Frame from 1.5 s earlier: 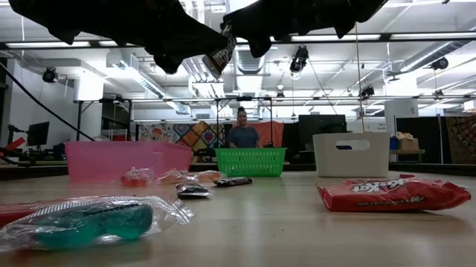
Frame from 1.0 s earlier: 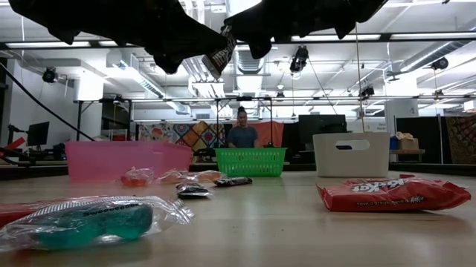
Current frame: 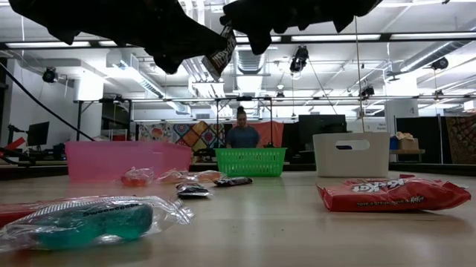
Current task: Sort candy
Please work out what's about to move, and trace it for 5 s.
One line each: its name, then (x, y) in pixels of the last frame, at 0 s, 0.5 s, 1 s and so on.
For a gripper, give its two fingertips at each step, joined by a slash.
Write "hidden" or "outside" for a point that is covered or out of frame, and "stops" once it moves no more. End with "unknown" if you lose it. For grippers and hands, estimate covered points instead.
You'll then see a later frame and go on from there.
brown Hershey's chocolate bar: (220, 52) (222, 32) (225, 12) (225, 13) (226, 15) hidden hidden hidden hidden hidden hidden
robot's left gripper: (226, 45)/(226, 45) (228, 26)/(228, 26) outside (229, 1)/(229, 1) (230, 3)/(230, 3) (230, 26)/(230, 19) (216, 71)/(219, 65) (215, 73)/(219, 68) (198, 106)/(203, 103) (188, 156)/(197, 157) (180, 171)/(188, 176)
robot's right gripper: (225, 11)/(223, 19) outside/(235, 11) outside outside outside (227, 2)/(226, 3) (263, 88)/(263, 88) (319, 121)/(324, 120) (312, 114)/(322, 113) (308, 110)/(318, 109) (307, 110)/(316, 111)

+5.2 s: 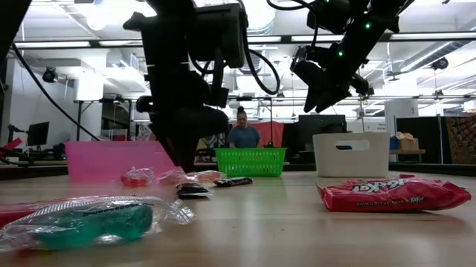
orange candy in clear wrapper: (174, 177) (169, 177) (168, 177) (171, 178) (177, 177) (178, 178) (178, 178) (179, 178) (225, 108) (230, 117) (235, 126)
robot's left gripper: (179, 164)/(187, 169) (164, 167)/(174, 172) (171, 173)/(176, 175) (178, 174)/(178, 174) (190, 141)/(190, 141) (176, 161)/(180, 160) (176, 175)/(187, 176) (180, 182)/(182, 182) (225, 109)/(225, 109) (245, 71)/(245, 71) (240, 129)/(241, 129)
robot's right gripper: (307, 110)/(316, 111) (305, 109)/(314, 110) (304, 109)/(313, 109) (303, 110)/(311, 111) (302, 111)/(310, 113) (301, 111)/(309, 112) (300, 110)/(308, 112) (300, 110)/(308, 112) (281, 92)/(287, 96) (264, 59)/(265, 67) (266, 63)/(267, 71)

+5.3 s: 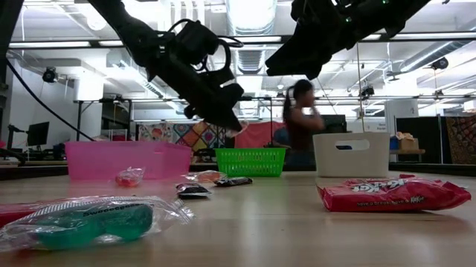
red KitKat bar: (381, 183) (381, 183) (381, 183) (381, 183) (381, 183) (381, 183) (379, 184) (367, 184) (350, 183) (334, 182) (317, 181)
robot's left gripper: (238, 129)/(240, 129) (237, 128)/(242, 127) (243, 115)/(246, 113) (236, 108)/(236, 106) (233, 89)/(231, 86) (237, 85)/(236, 81) (240, 82)/(239, 79) (242, 80)/(241, 77) (246, 78)/(245, 74) (262, 68)/(261, 65) (258, 75)/(259, 72)
robot's right gripper: (267, 66)/(268, 73) (268, 68)/(270, 76) (281, 87)/(283, 95) (321, 92)/(316, 104) (380, 140)/(369, 144) (389, 165)/(379, 164) (384, 171)/(373, 169) (375, 192)/(367, 188) (362, 183)/(360, 183) (335, 170)/(335, 171) (313, 152)/(313, 153)

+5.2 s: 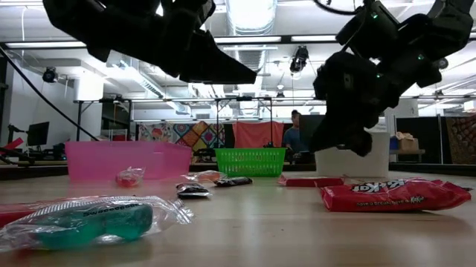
red KitKat bar: (311, 181) (311, 181) (311, 181) (311, 181) (314, 181) (315, 181) (309, 175) (296, 161) stops
robot's left gripper: (254, 78)/(255, 75) (261, 90)/(263, 90) (293, 148)/(293, 148) (285, 170)/(285, 170) (283, 188)/(283, 188) (282, 195)/(282, 195) (282, 189)/(282, 189) (270, 161)/(270, 161) (257, 161)/(257, 161) (283, 132)/(284, 131) (285, 150)/(292, 150)
robot's right gripper: (308, 148)/(308, 148) (329, 159)/(329, 159) (363, 181)/(363, 181) (356, 174)/(363, 181) (330, 169)/(346, 184) (321, 172)/(334, 184) (326, 177)/(326, 177) (311, 152)/(311, 152) (306, 143)/(306, 143) (307, 139)/(307, 139) (307, 139)/(307, 139)

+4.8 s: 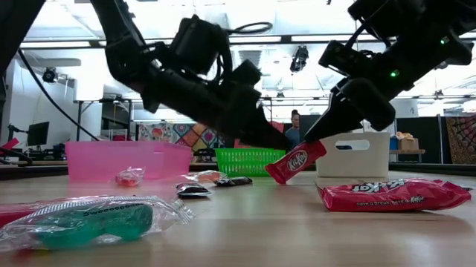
red KitKat bar: (296, 161) (297, 160) (298, 159) (250, 126) (201, 106) (153, 143) hidden hidden hidden hidden hidden
robot's left gripper: (286, 145)/(292, 145) (287, 152)/(291, 152) (297, 165)/(298, 165) (278, 131)/(278, 131) (189, 108)/(190, 108) (140, 147)/(141, 147) (122, 148)/(126, 152) (157, 130)/(161, 134) (197, 79)/(199, 80) (189, 100)/(186, 102) (190, 107)/(187, 111)
robot's right gripper: (307, 139)/(307, 139) (305, 136)/(305, 136) (306, 138)/(306, 138) (303, 109)/(303, 110) (302, 59)/(303, 64) (300, 58)/(302, 64) (301, 59)/(302, 64) (291, 56)/(293, 64) (342, 85)/(339, 98) (462, 142)/(468, 149) (412, 122)/(408, 126)

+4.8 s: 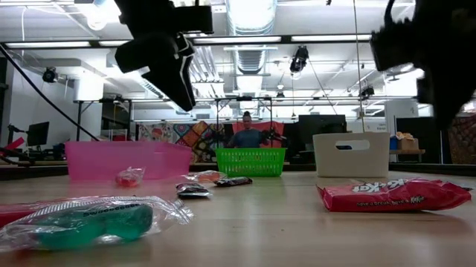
dark wrapped chocolate bar: (375, 185) (375, 185) (374, 185) (369, 184) (357, 176) (344, 143) (316, 99) (344, 134) hidden hidden hidden
robot's left gripper: (192, 105)/(189, 109) (194, 101)/(190, 105) (189, 112)/(186, 115) (192, 113)/(189, 116) (202, 108)/(200, 111) (202, 110)/(201, 113) (204, 75)/(204, 77) (204, 83)/(205, 84) (204, 85)/(204, 85) (208, 99)/(210, 98) (211, 141)/(218, 145)
robot's right gripper: (444, 123)/(443, 128) (386, 117)/(375, 122) (412, 184)/(393, 181) (383, 189)/(372, 183) (378, 187)/(377, 186) (356, 139)/(356, 139) (329, 99)/(329, 99) (349, 123)/(349, 123) (342, 123)/(348, 122) (324, 111)/(329, 111) (318, 106)/(323, 107)

